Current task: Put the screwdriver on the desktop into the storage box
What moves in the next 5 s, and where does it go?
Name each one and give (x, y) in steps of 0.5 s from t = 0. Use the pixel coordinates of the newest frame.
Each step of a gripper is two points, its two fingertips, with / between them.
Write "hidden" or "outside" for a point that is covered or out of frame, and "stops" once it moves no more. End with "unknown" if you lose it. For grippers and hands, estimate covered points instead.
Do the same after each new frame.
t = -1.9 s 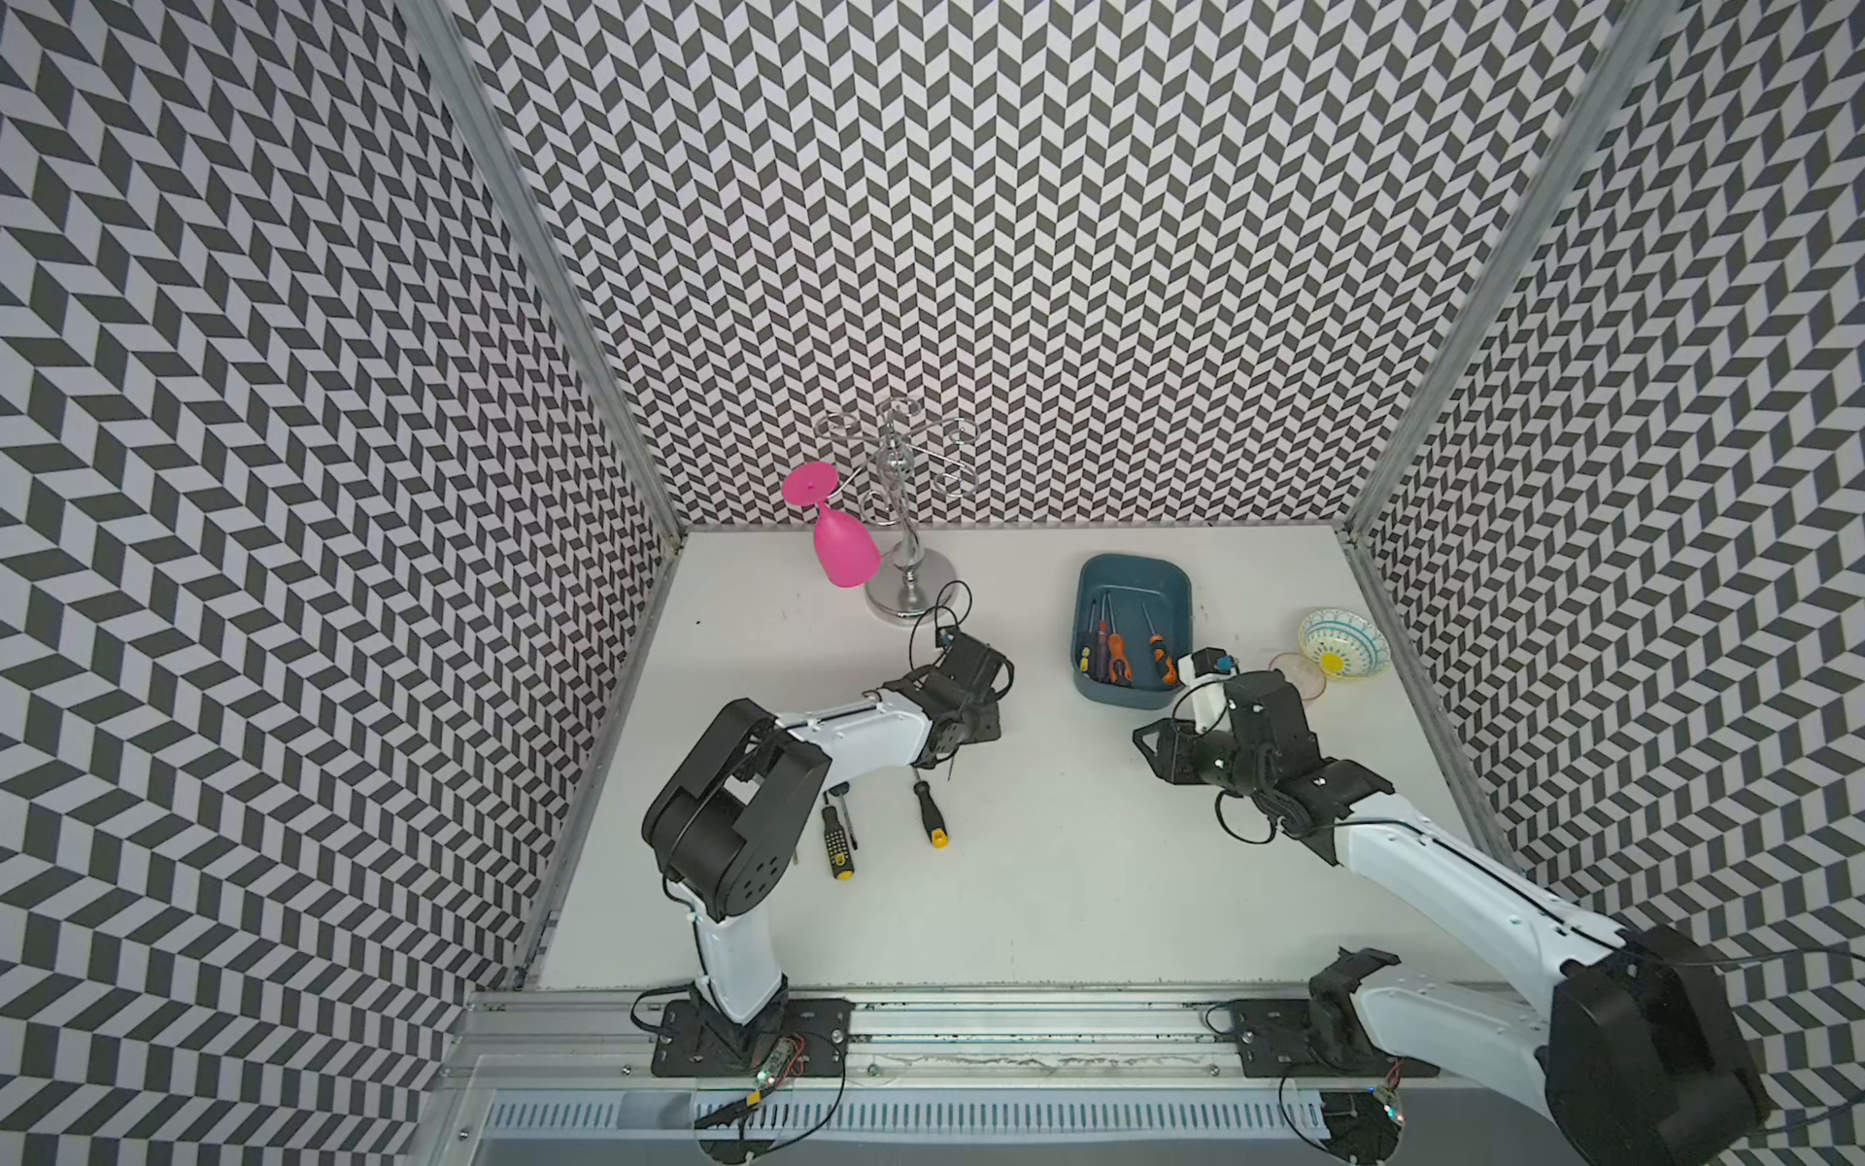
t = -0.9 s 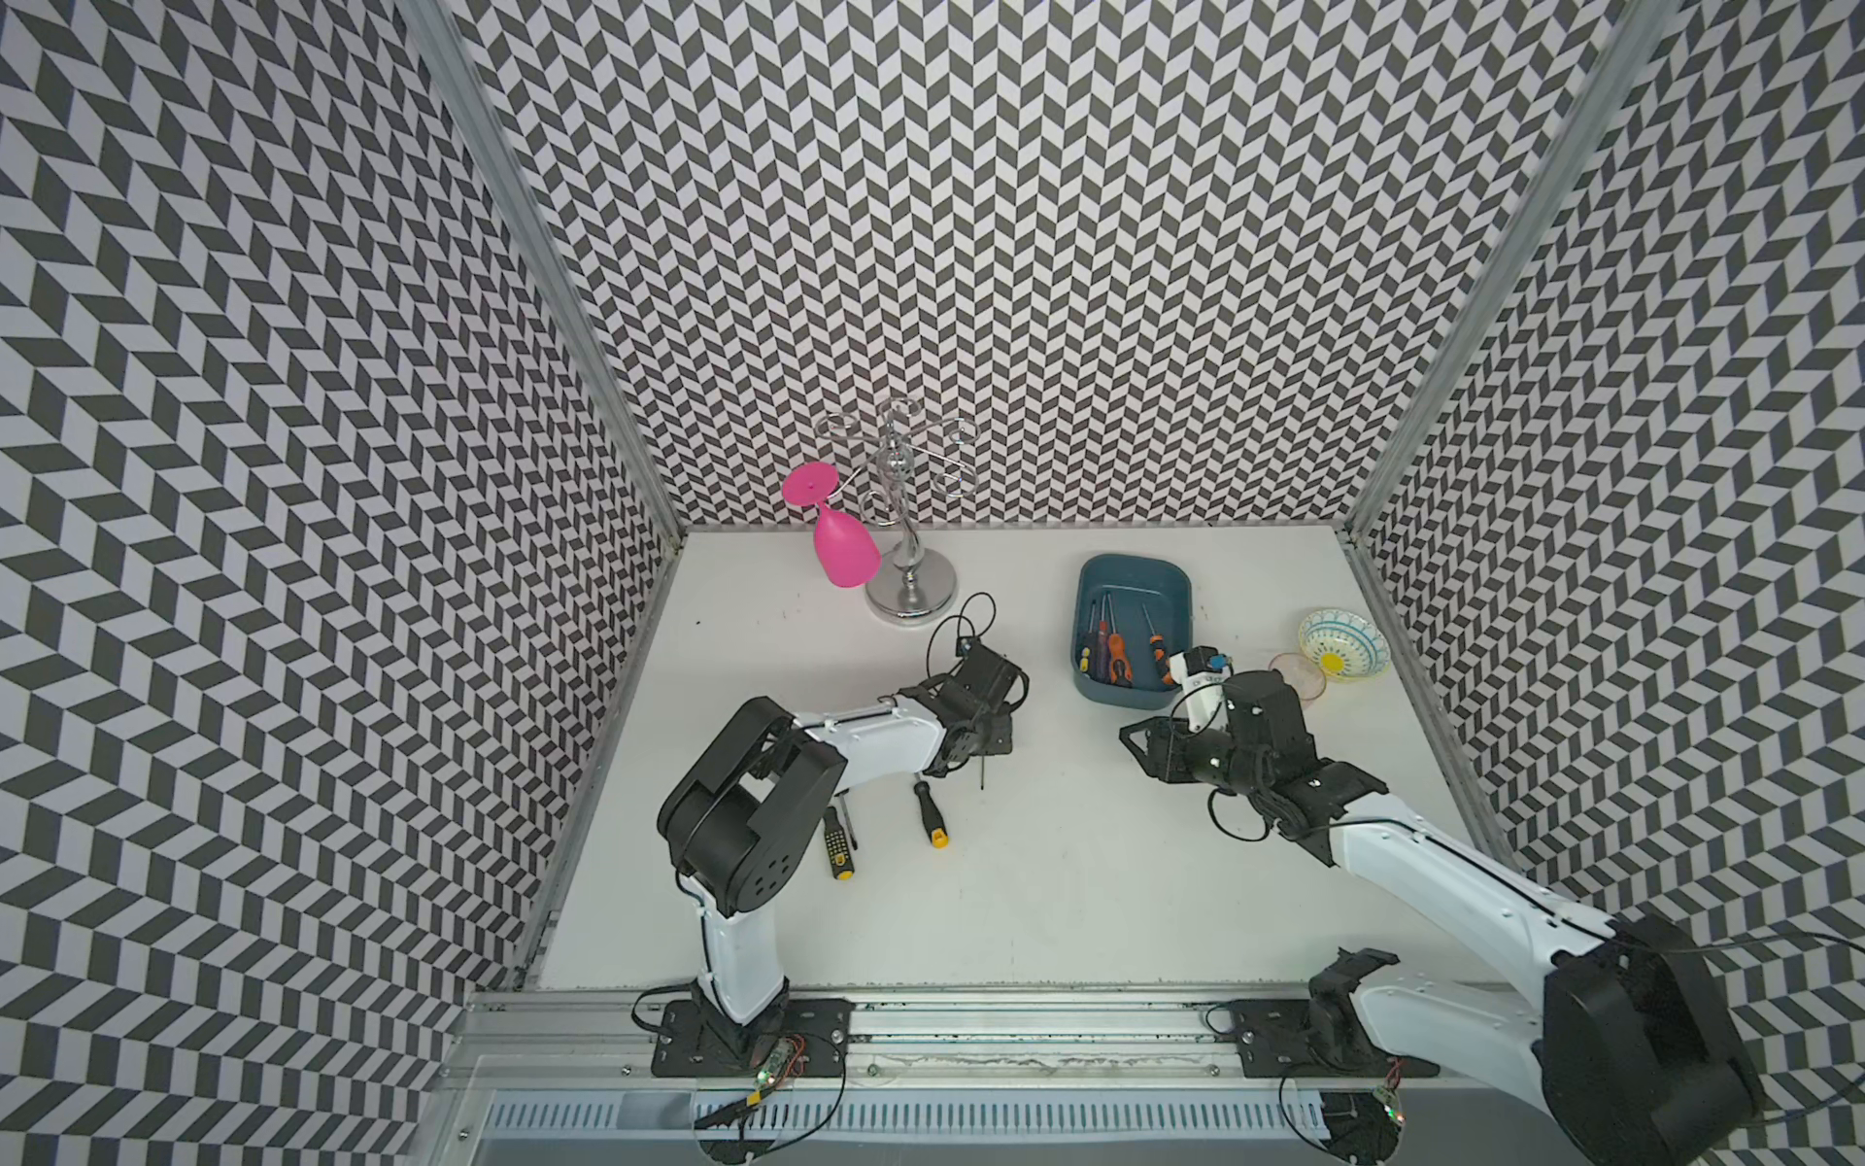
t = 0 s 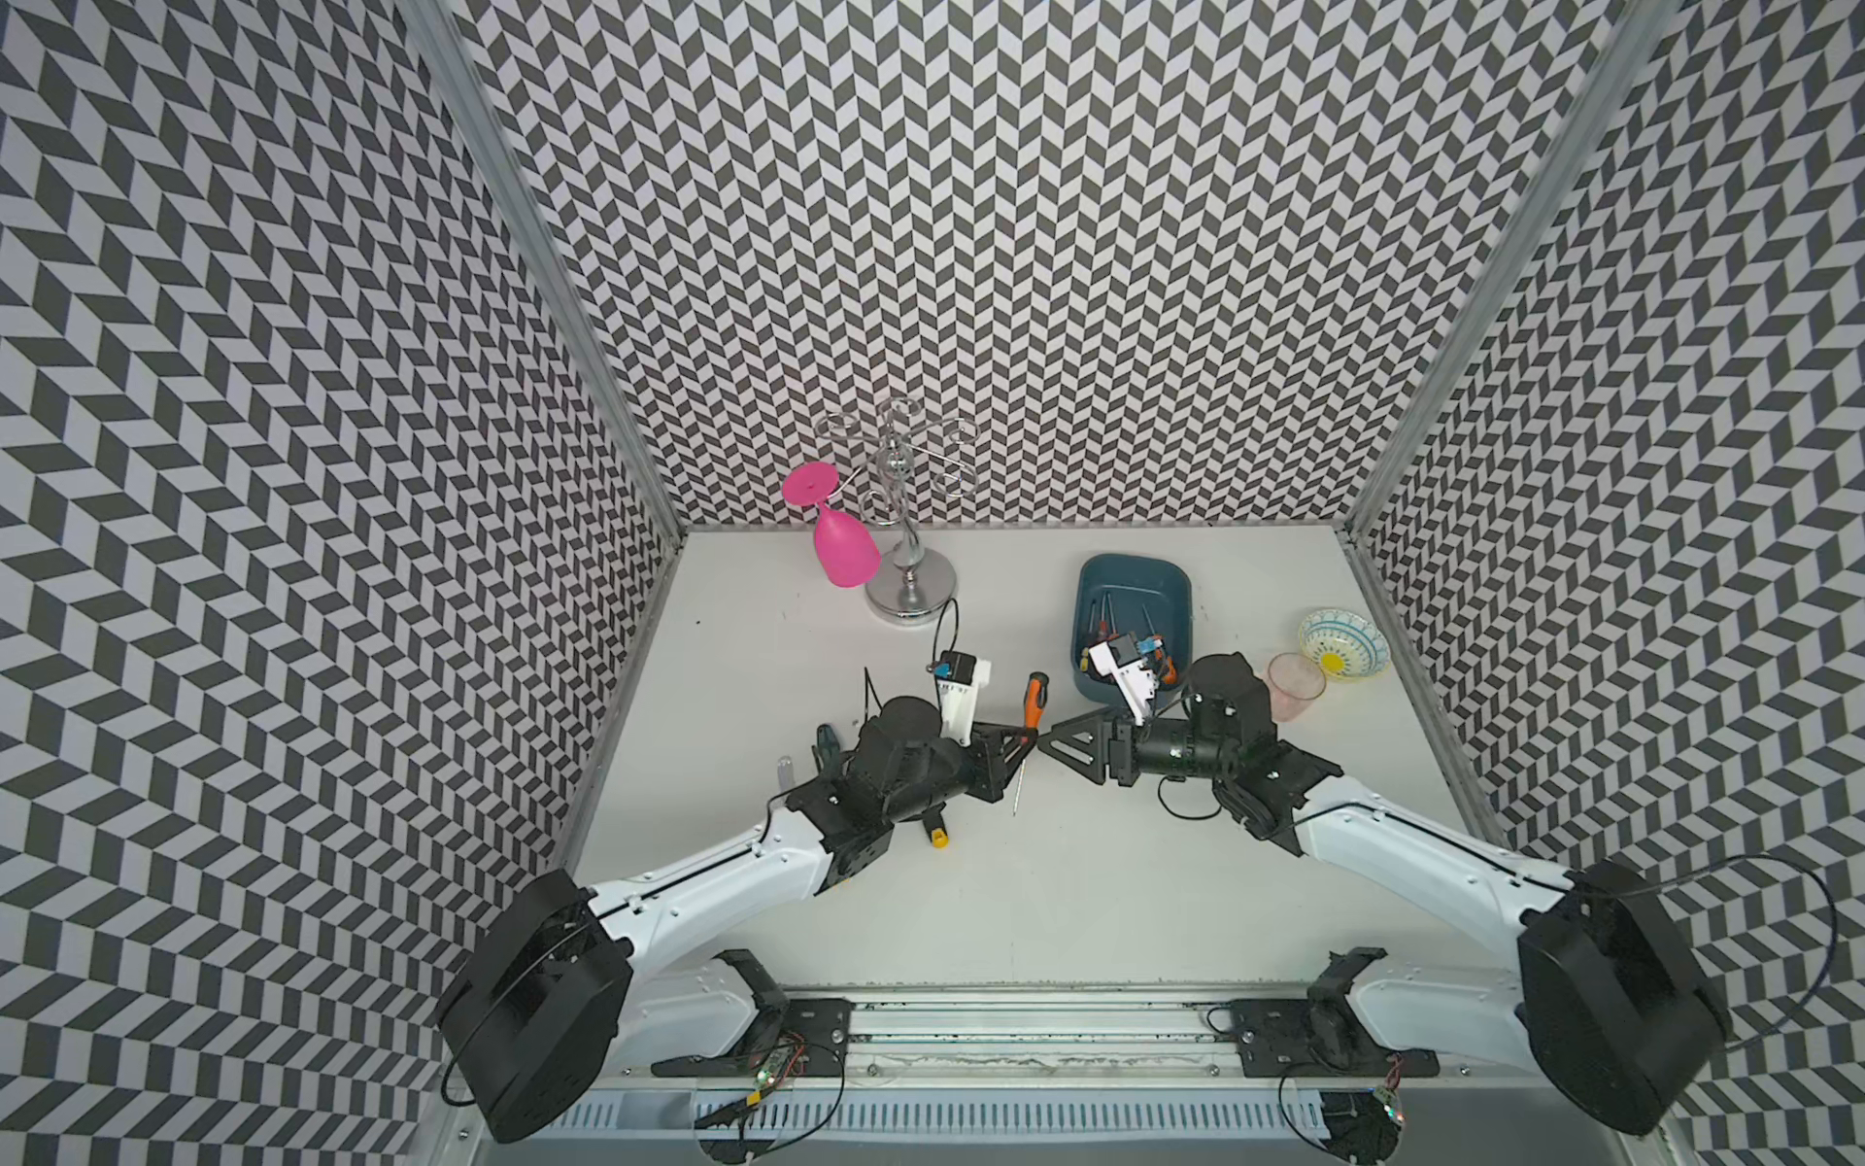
orange-handled screwdriver: (1029, 732) (1041, 734) (1040, 735) (1084, 658) (1124, 597) (1144, 606) (1152, 621) (1154, 626) stops
robot's left gripper: (1027, 734)/(1037, 736) (1043, 742)/(1052, 745) (1041, 742)/(1052, 746) (1000, 758)/(1024, 764) (957, 788)/(985, 790) (943, 797)/(970, 796) (941, 802)/(969, 800) (941, 803)/(969, 801) (936, 810)/(969, 806) stops
robot's right gripper: (1038, 743)/(1052, 733) (1030, 729)/(1043, 721) (1030, 721)/(1037, 718) (1040, 641)/(1051, 641) (1117, 569)/(1132, 573) (1133, 590)/(1149, 593) (1135, 616)/(1151, 617) (1127, 625)/(1152, 628) (1135, 604)/(1163, 609) (1127, 618)/(1156, 622) (1112, 682)/(1140, 684)

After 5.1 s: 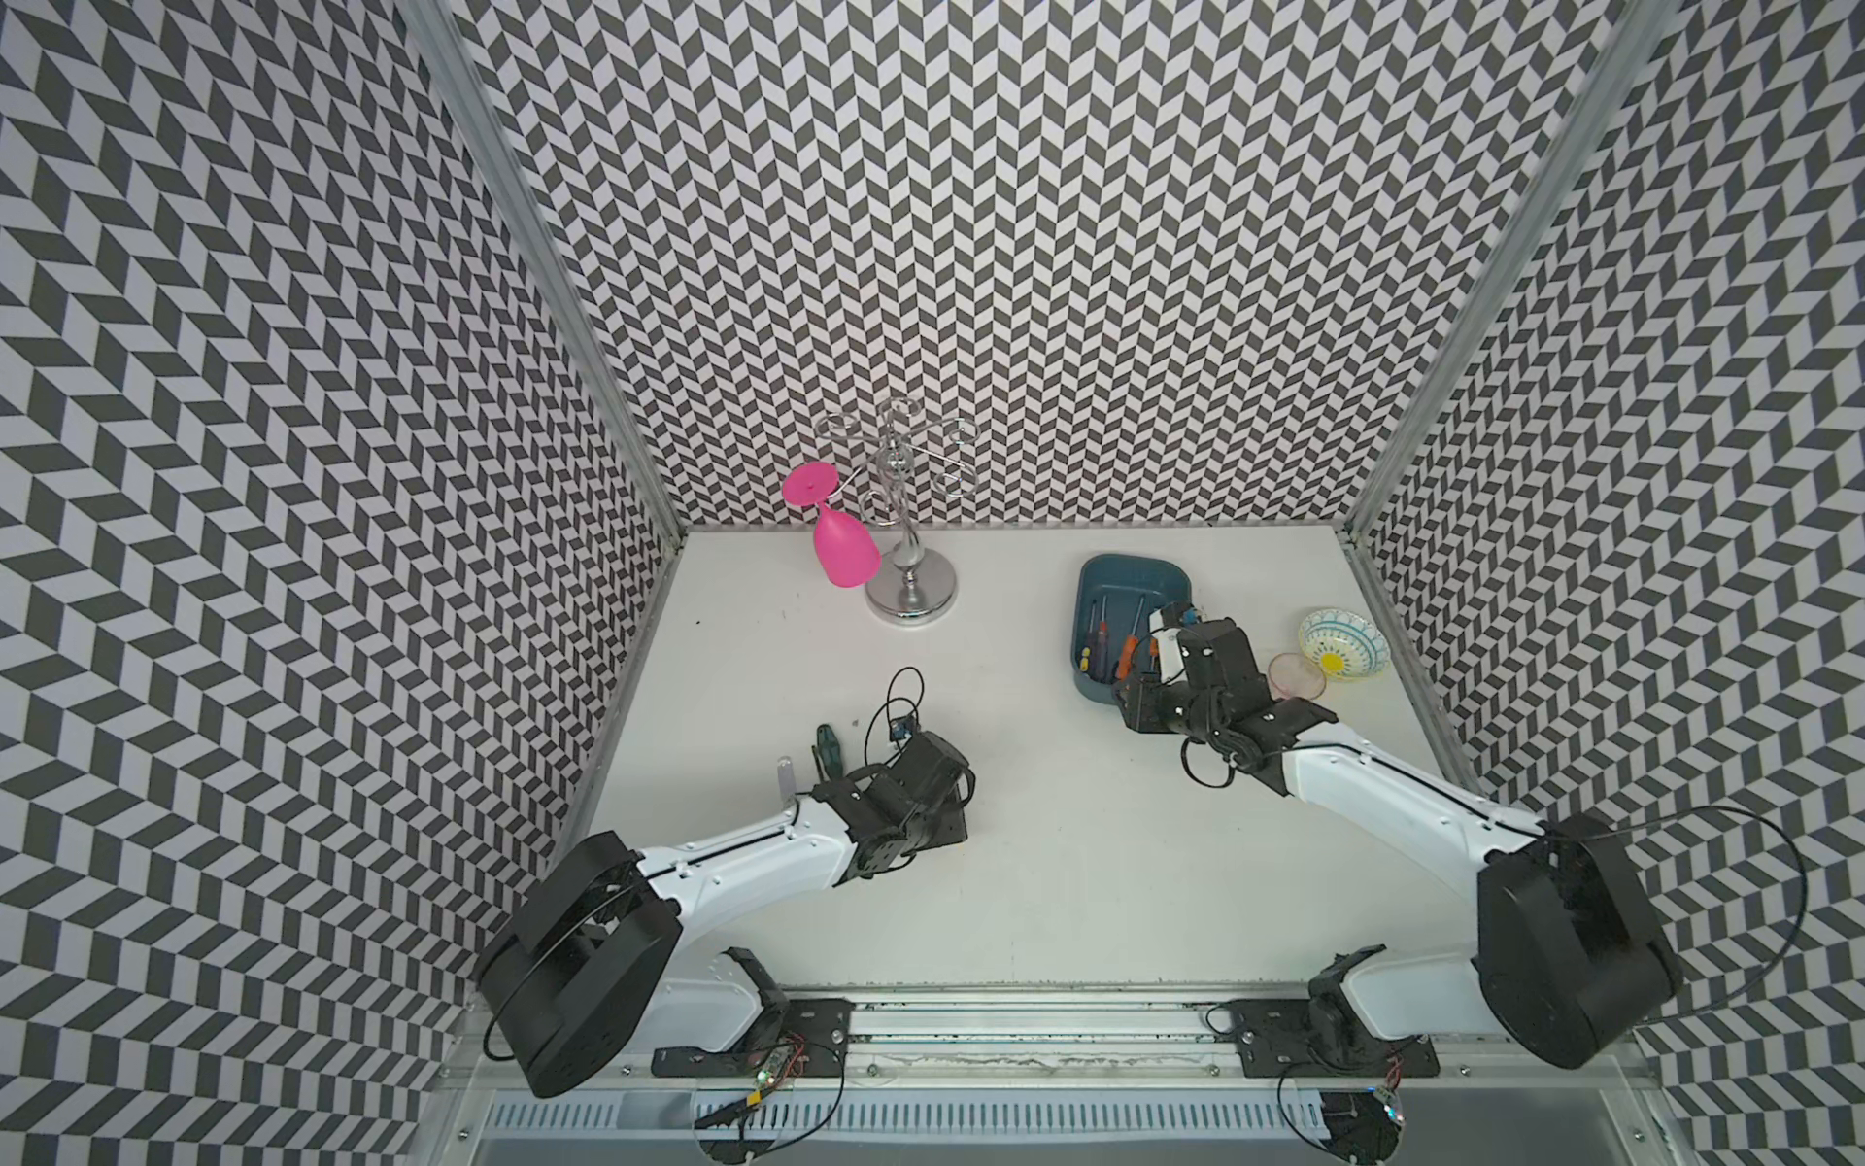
black screwdriver with orange-yellow cap: hidden (938, 781) (965, 751) (1003, 733) (1029, 735) (1035, 741) (1048, 707) (1065, 645) (1091, 612) (1119, 610) (1127, 626)
robot's left gripper: (926, 817)/(961, 810) (932, 826)/(949, 824) (961, 779)/(979, 779) (994, 776)/(1008, 779) (1022, 779)/(1035, 785) (1032, 786)/(1045, 792) (1015, 783)/(1040, 793) (966, 793)/(994, 797) (933, 799)/(970, 799) stops
robot's right gripper: (1112, 690)/(1140, 691) (1110, 704)/(1138, 706) (1083, 725)/(1106, 723) (1049, 763)/(1057, 753) (1032, 772)/(1034, 759) (1023, 766)/(1023, 760) (1012, 742)/(1014, 739) (1048, 650)/(1057, 652) (1082, 607)/(1092, 610) (1105, 608)/(1117, 612) (1115, 622)/(1126, 626)

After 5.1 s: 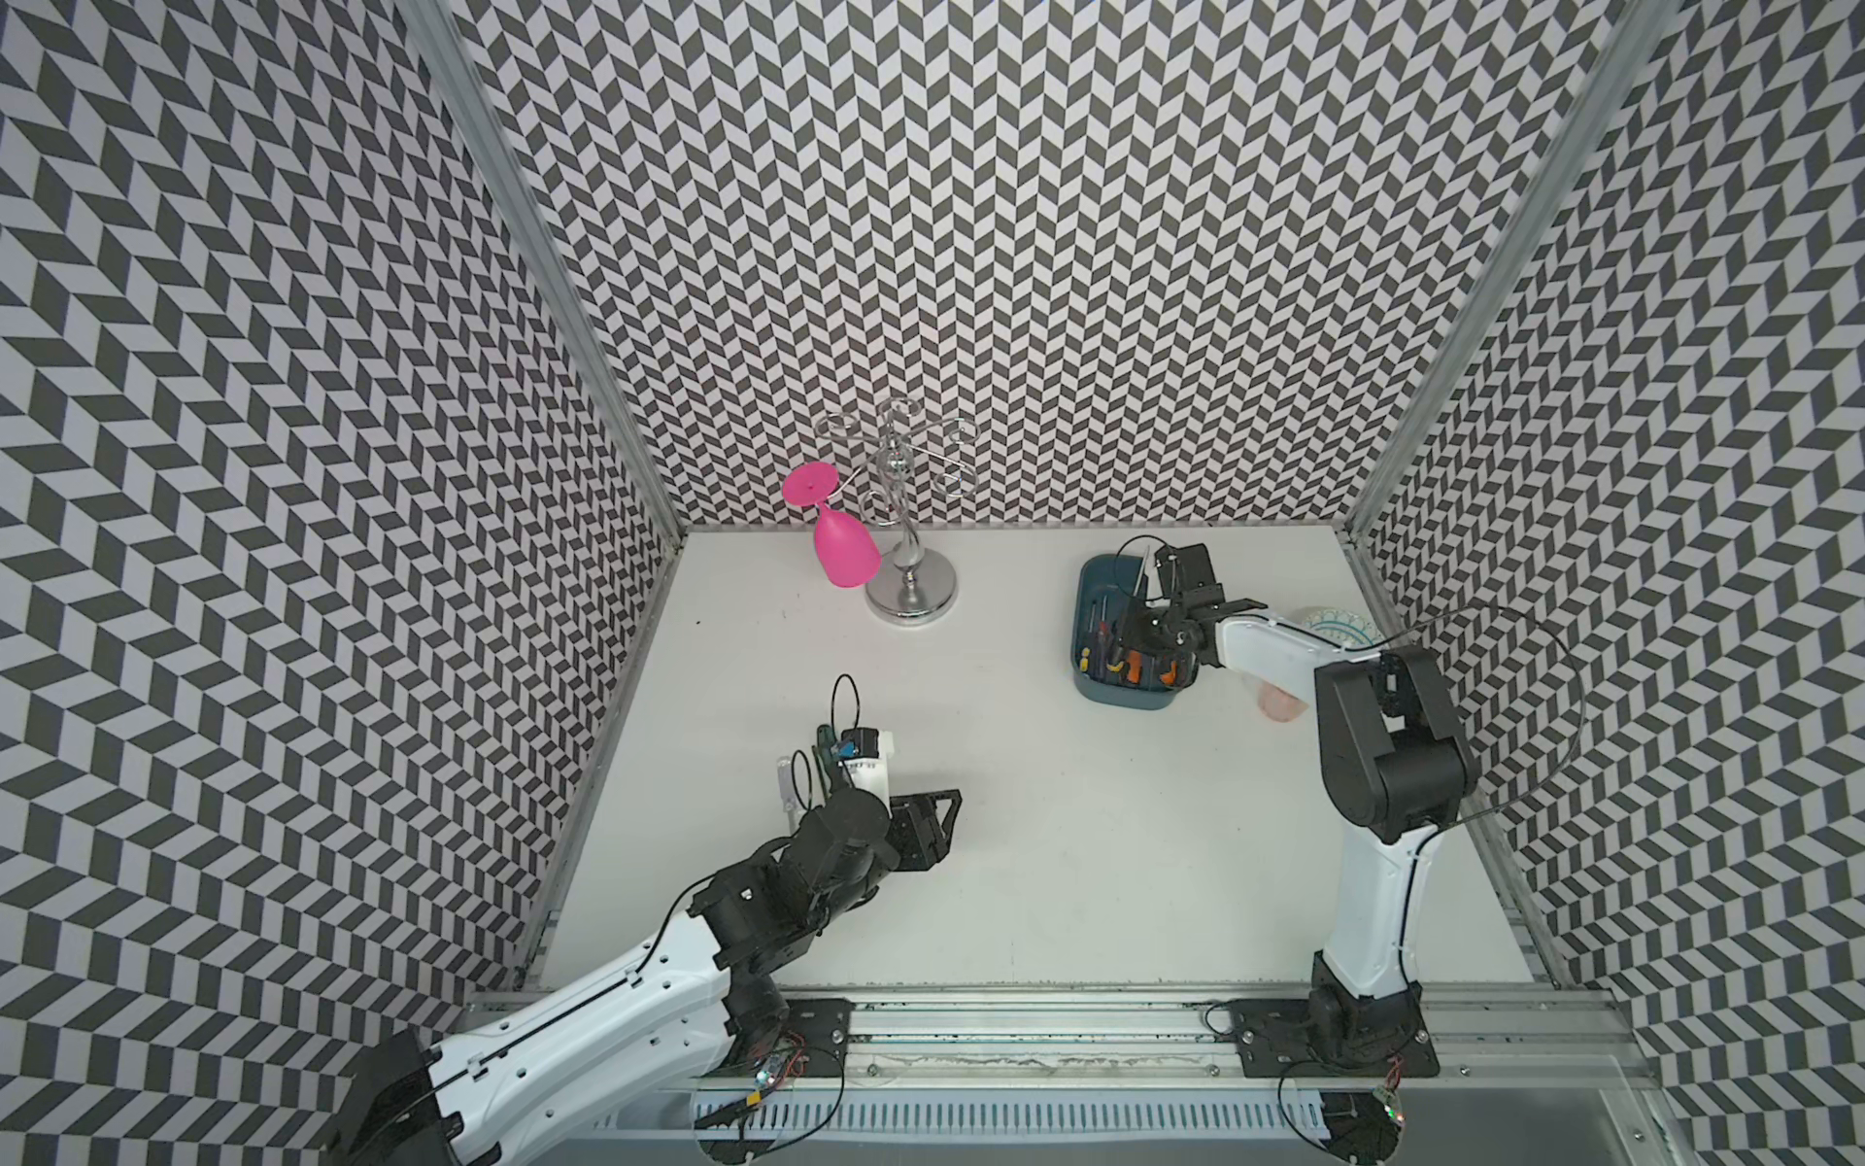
robot's left gripper: (920, 799)/(958, 795) (919, 800)/(956, 795) (919, 801)/(956, 796) (897, 810)/(935, 799) (874, 791)/(911, 774) (860, 781)/(897, 760) (845, 769)/(878, 748) (826, 782)/(857, 760) (825, 793)/(853, 774) (834, 789)/(858, 773) (838, 783)/(869, 764)
robot's right gripper: (1116, 626)/(1128, 630) (1114, 630)/(1132, 635) (1115, 626)/(1135, 633) (1113, 639)/(1134, 645) (1106, 699)/(1131, 701) (1108, 729)/(1132, 730) (1105, 741)/(1127, 741) stops

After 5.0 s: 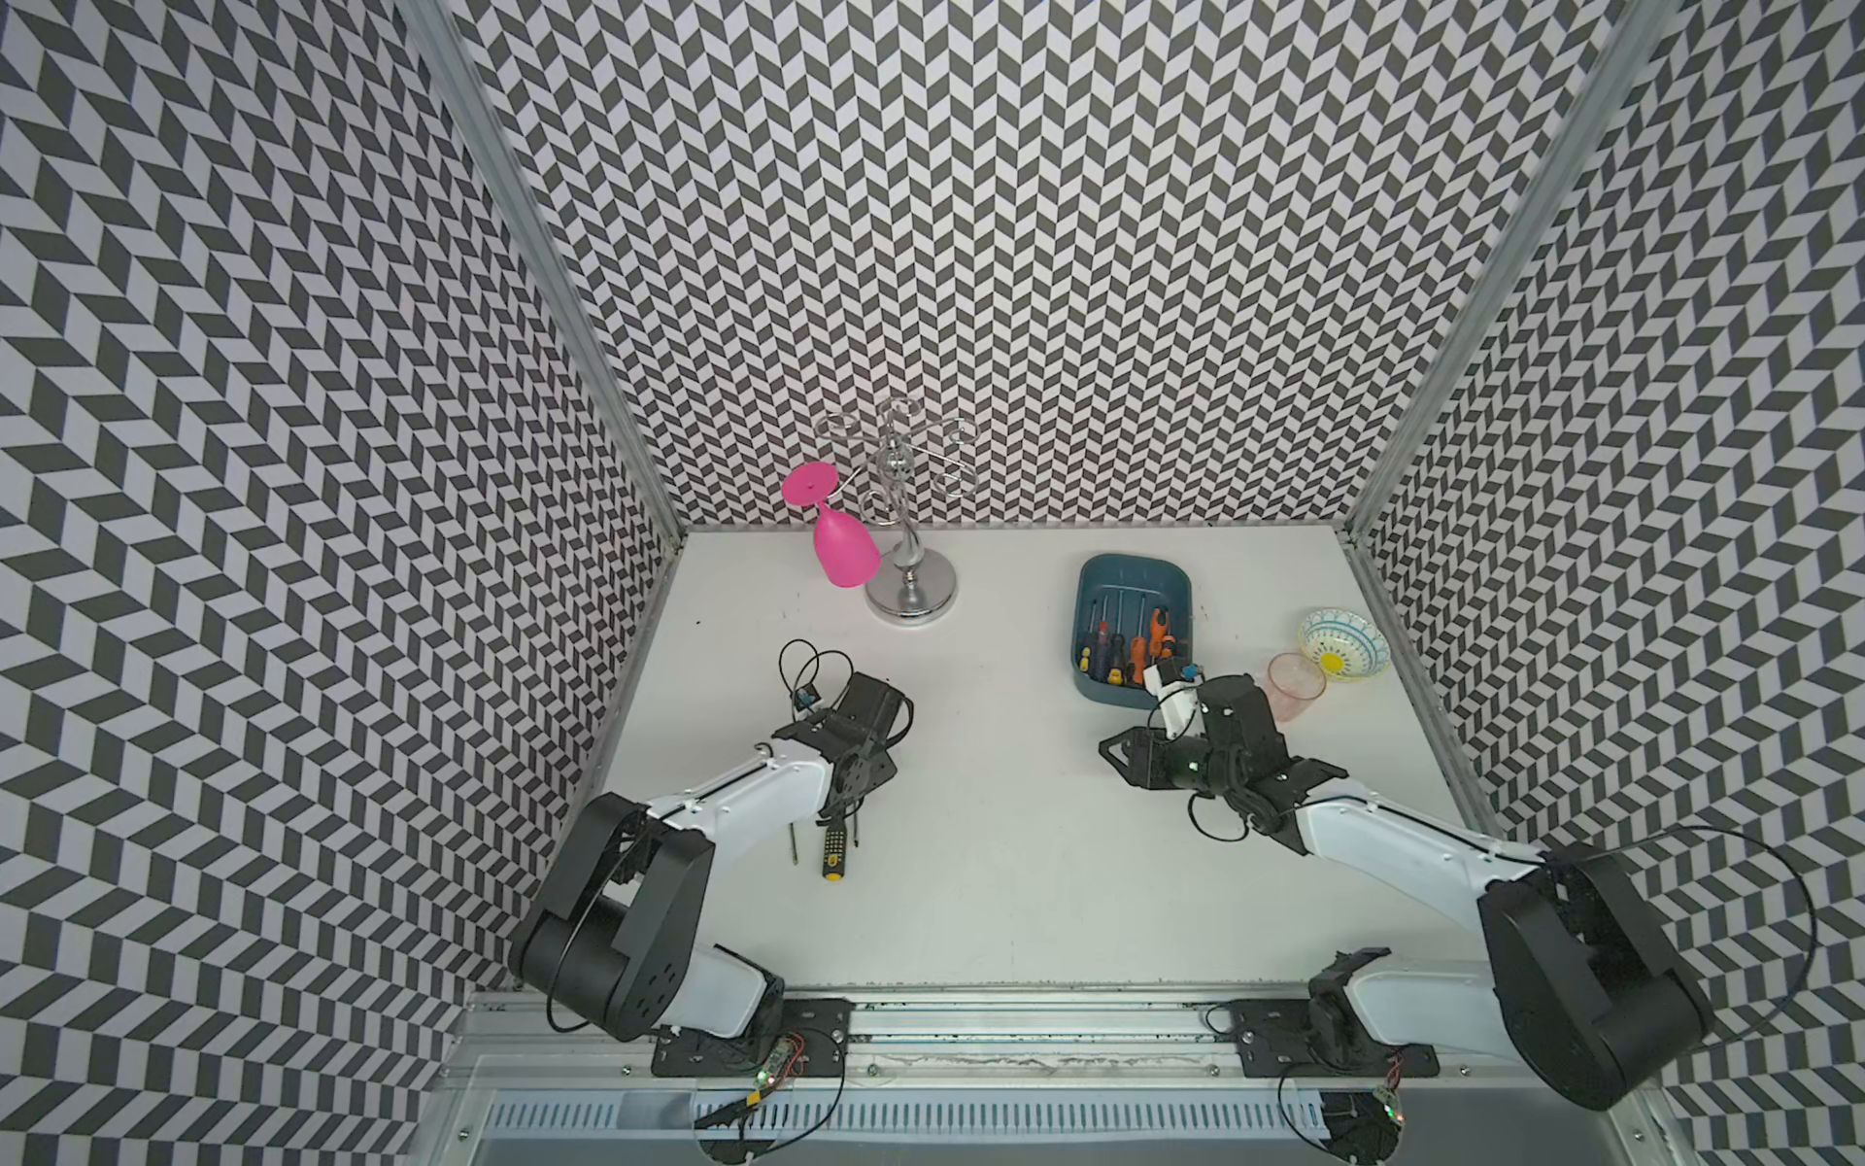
green-handled screwdriver: (854, 781) (868, 778) (884, 773) (911, 762) (958, 741) (1014, 743) (1046, 755) (1058, 758) (1046, 746) (1055, 668) (1113, 583)
robot's left gripper: (837, 784)/(868, 765) (851, 784)/(878, 768) (870, 776)/(888, 767) (900, 764)/(918, 758) (953, 747)/(970, 744) (1013, 752)/(1029, 752) (1047, 762)/(1060, 765) (1056, 765)/(1070, 768) (1038, 768)/(1059, 772) (967, 772)/(995, 771) (921, 780)/(949, 775)
robot's right gripper: (1098, 749)/(1120, 749) (1099, 750)/(1121, 751) (1098, 752)/(1120, 753) (1097, 753)/(1119, 754) (1073, 746)/(1090, 745) (1051, 753)/(1060, 745) (1048, 745)/(1055, 737) (1046, 744)/(1050, 740) (1038, 730)/(1044, 728) (1046, 651)/(1056, 653) (1111, 562)/(1123, 568)

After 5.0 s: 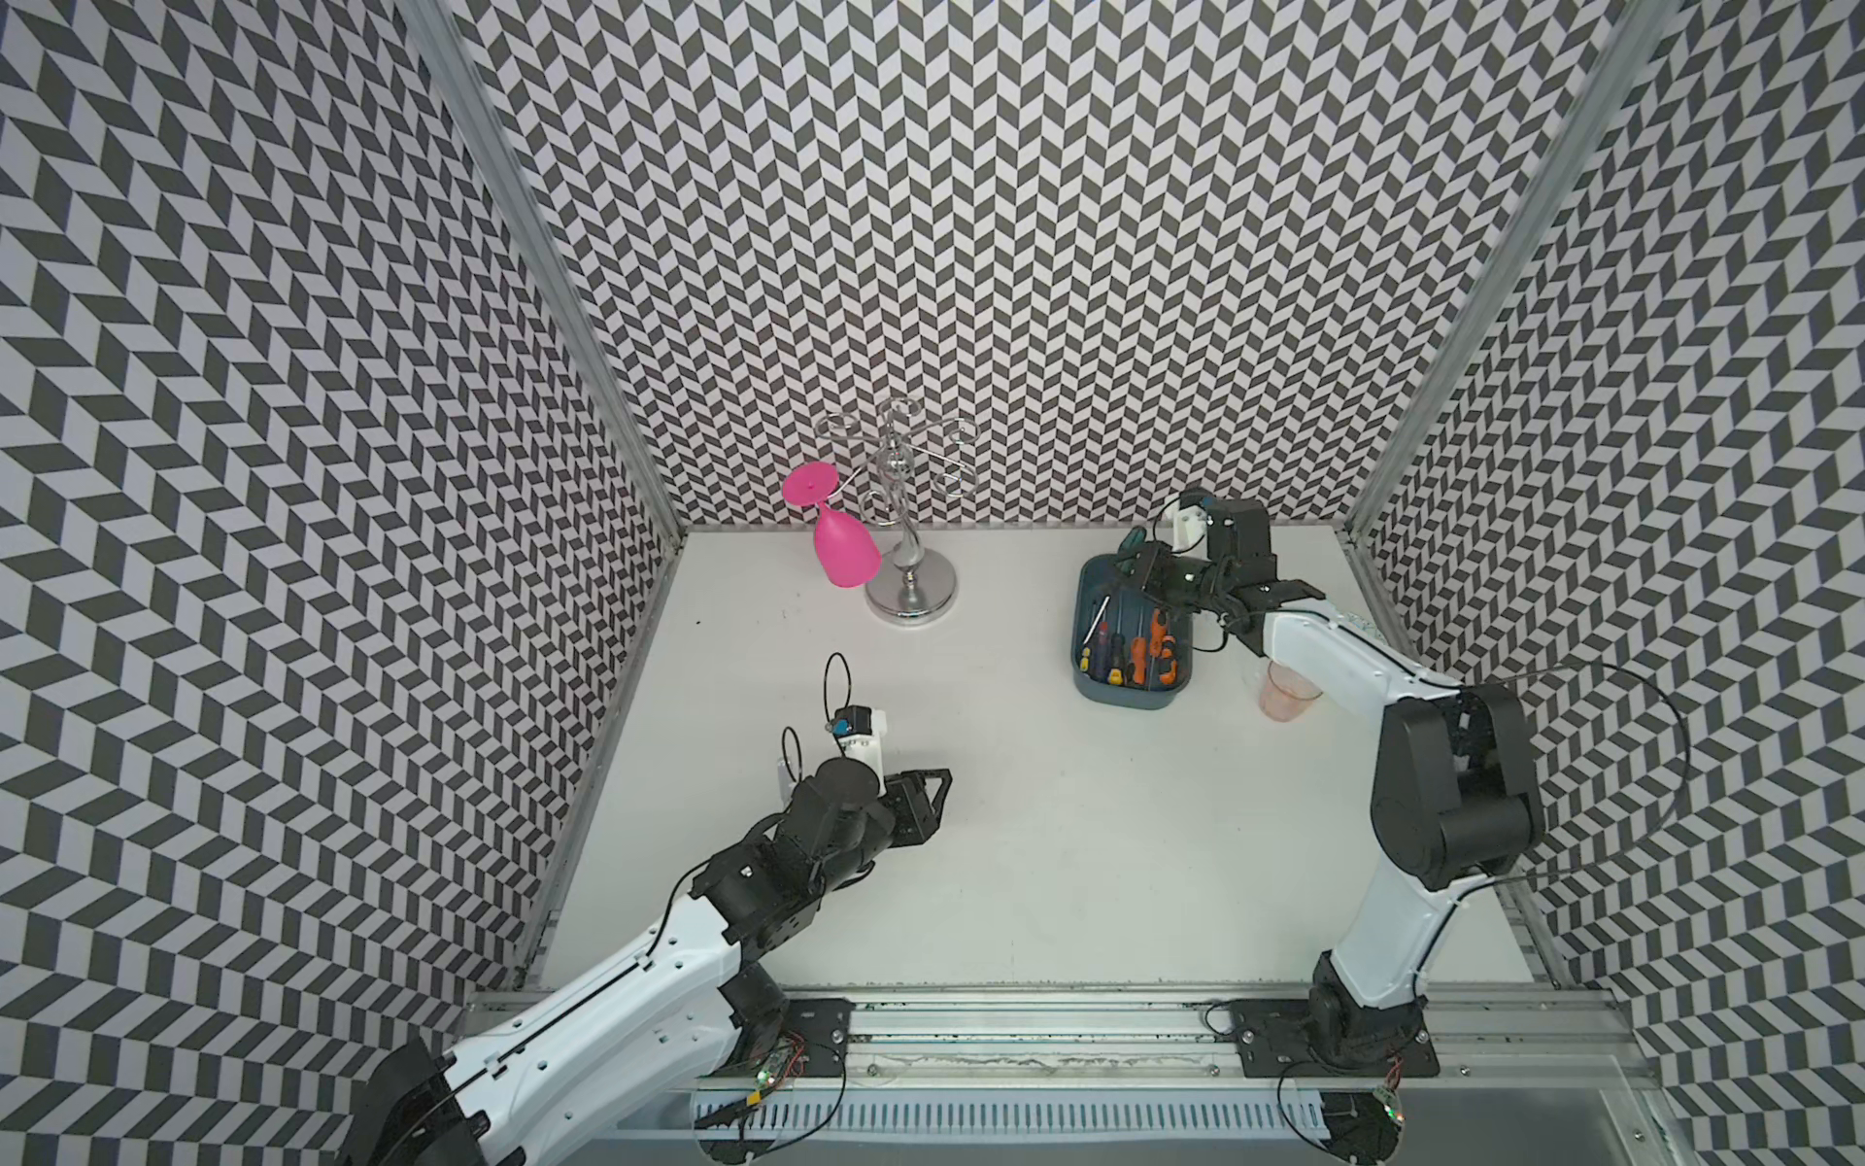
green-handled screwdriver: (1113, 583) (1142, 606) (1151, 617) (1148, 624) stops
robot's left gripper: (921, 780)/(949, 775) (920, 788)/(948, 782) (922, 794)/(950, 788) (921, 798)/(949, 792) (921, 798)/(949, 792) (918, 800)/(947, 792) (879, 801)/(922, 784) (832, 834)/(880, 807) (823, 854)/(865, 833) (839, 860)/(868, 845) (853, 855)/(872, 847)
robot's right gripper: (1111, 562)/(1123, 568) (1138, 585)/(1152, 592) (1146, 595)/(1161, 600) (1134, 604)/(1151, 610) (1122, 606)/(1146, 614) (1129, 591)/(1154, 598) (1116, 656)/(1143, 662) (1106, 723)/(1133, 725) stops

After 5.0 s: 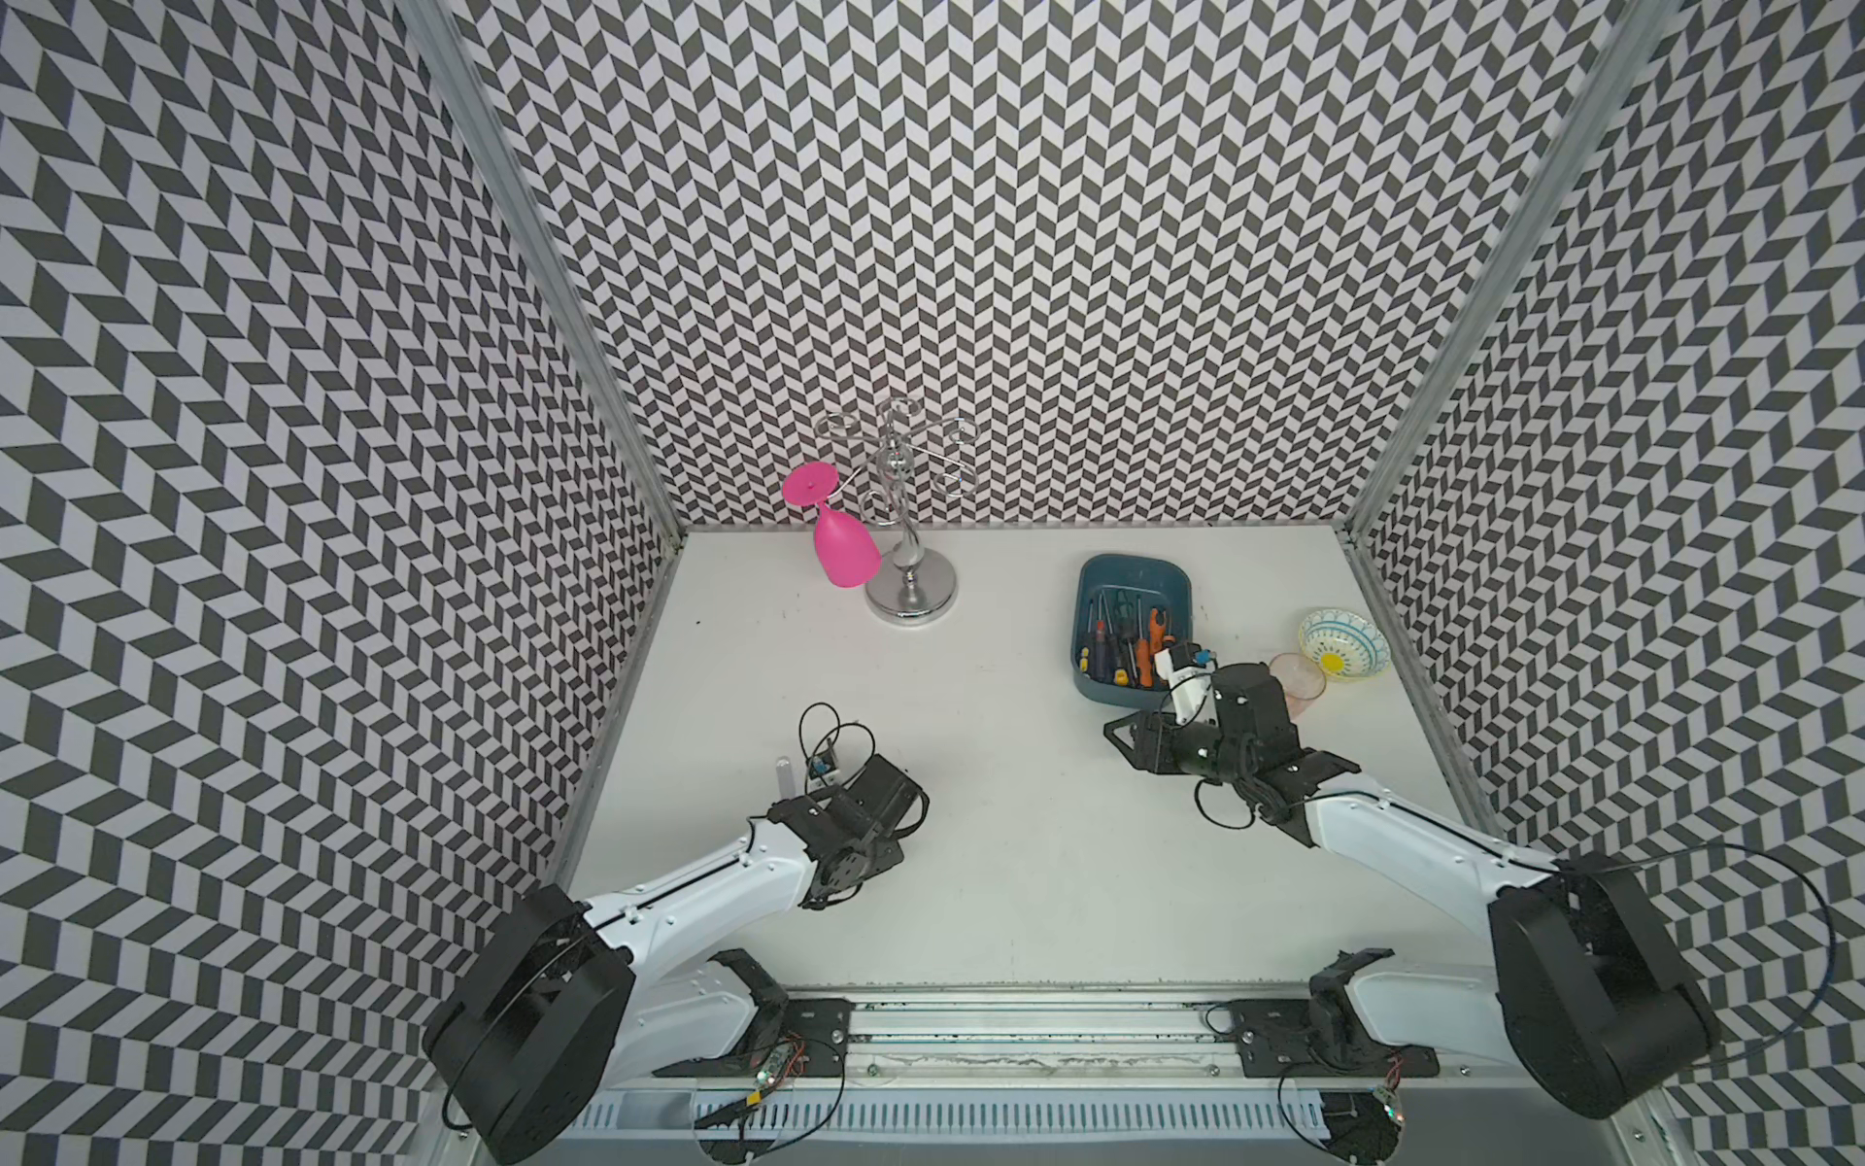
black and yellow screwdriver: hidden (930, 752) (994, 729) (1022, 725) (1046, 729) (1041, 714) (1054, 652) (1108, 600) (1157, 593) (1163, 607) (1163, 618)
robot's left gripper: (853, 855)/(872, 847) (927, 800)/(946, 796) (994, 769)/(1010, 770) (1018, 778)/(1033, 782) (1039, 783)/(1053, 789) (1013, 774)/(1039, 782) (959, 787)/(991, 789) (923, 800)/(956, 797) (907, 803)/(939, 798) stops
robot's right gripper: (1104, 730)/(1129, 732) (1086, 738)/(1105, 738) (1050, 759)/(1059, 751) (1037, 750)/(1040, 741) (1031, 744)/(1032, 738) (1023, 734)/(1024, 732) (1040, 652)/(1046, 653) (1086, 585)/(1097, 588) (1143, 594)/(1156, 598) (1149, 613)/(1163, 617) (1145, 626)/(1164, 631)

